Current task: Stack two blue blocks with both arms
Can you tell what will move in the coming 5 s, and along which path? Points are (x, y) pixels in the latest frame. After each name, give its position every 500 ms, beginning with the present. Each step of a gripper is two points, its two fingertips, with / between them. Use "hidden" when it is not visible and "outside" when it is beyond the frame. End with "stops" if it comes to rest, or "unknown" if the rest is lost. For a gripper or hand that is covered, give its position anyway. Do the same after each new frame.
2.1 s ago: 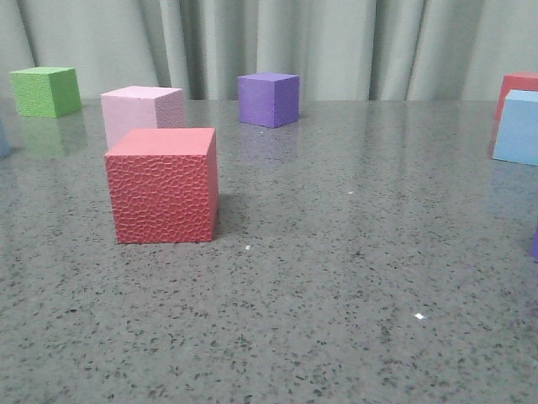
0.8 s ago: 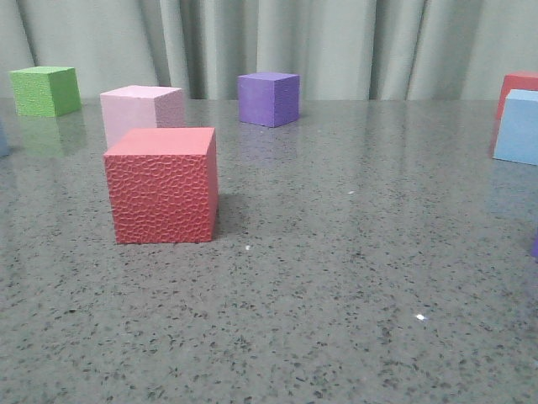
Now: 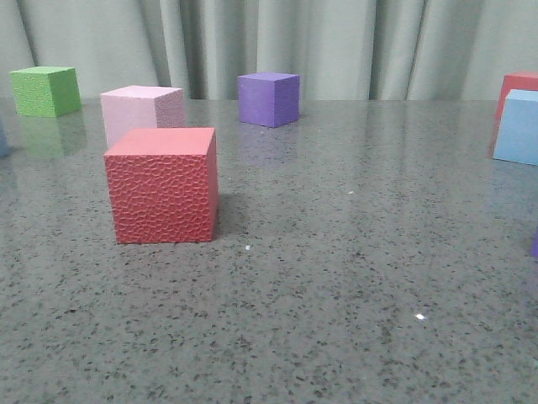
robot's right gripper: outside outside outside outside outside outside (527, 4)/outside (532, 38)/outside (514, 81)/outside (502, 112)/outside (507, 120)/outside

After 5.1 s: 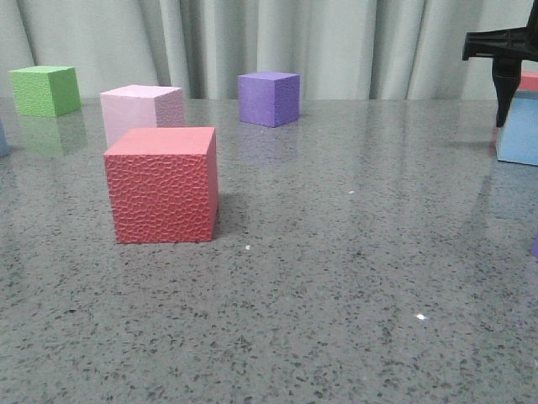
light blue block: (526, 128) (530, 109) (482, 29) (391, 38) (319, 86) (298, 117) (297, 123) (296, 125) (294, 128) stops
robot's right gripper: (509, 121)/outside (515, 105)/outside outside/(509, 2) (359, 38)/(409, 46) (280, 82)/(327, 87) (273, 115)/(320, 118) (272, 118)/(318, 121) (270, 116)/(319, 120) (265, 116)/(326, 121) (252, 66)/(315, 72) outside

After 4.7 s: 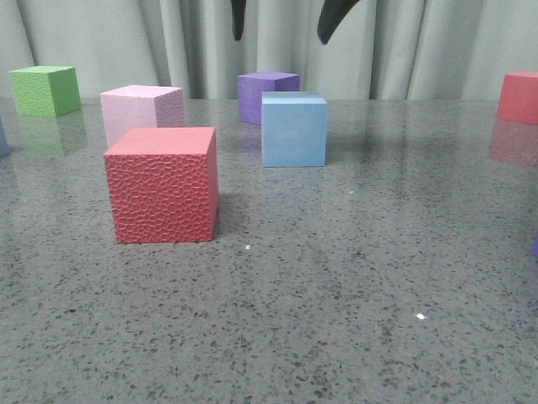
robot's right gripper: (252, 33)/(315, 39) outside outside outside outside outside outside outside outside outside outside

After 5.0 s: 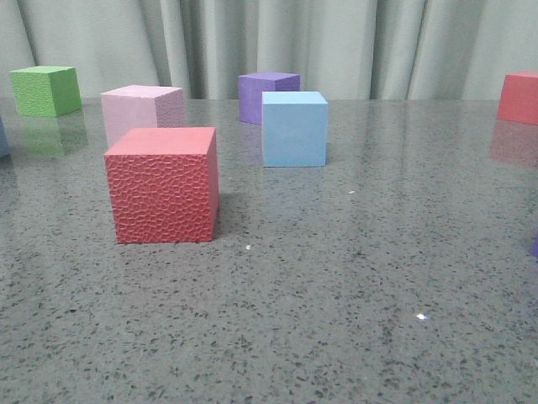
light blue block: (1, 135) (1, 135) (1, 135) (1, 135) (3, 130) (3, 113) (34, 35) (155, 2) (248, 19) (279, 23) (280, 28)

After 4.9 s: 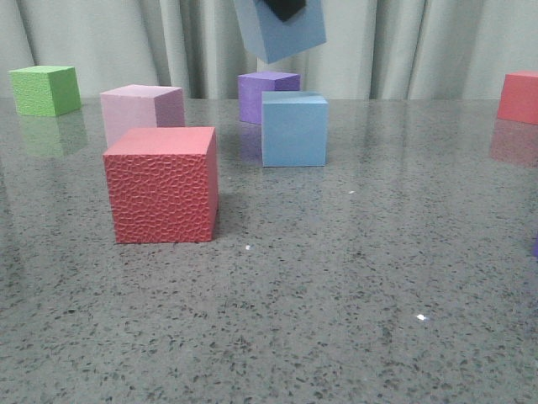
light blue block: (280, 24) (282, 44) (288, 44) (288, 50) (287, 54) (287, 55) (287, 55) (288, 59) (293, 62) stops
robot's left gripper: outside outside/(273, 9) outside/(276, 9) (268, 9)/(276, 20) (268, 9)/(275, 22) (269, 9)/(275, 22) (269, 9)/(274, 23) (270, 15)/(275, 28) (271, 13)/(276, 29) (273, 8)/(281, 30) outside/(285, 10)

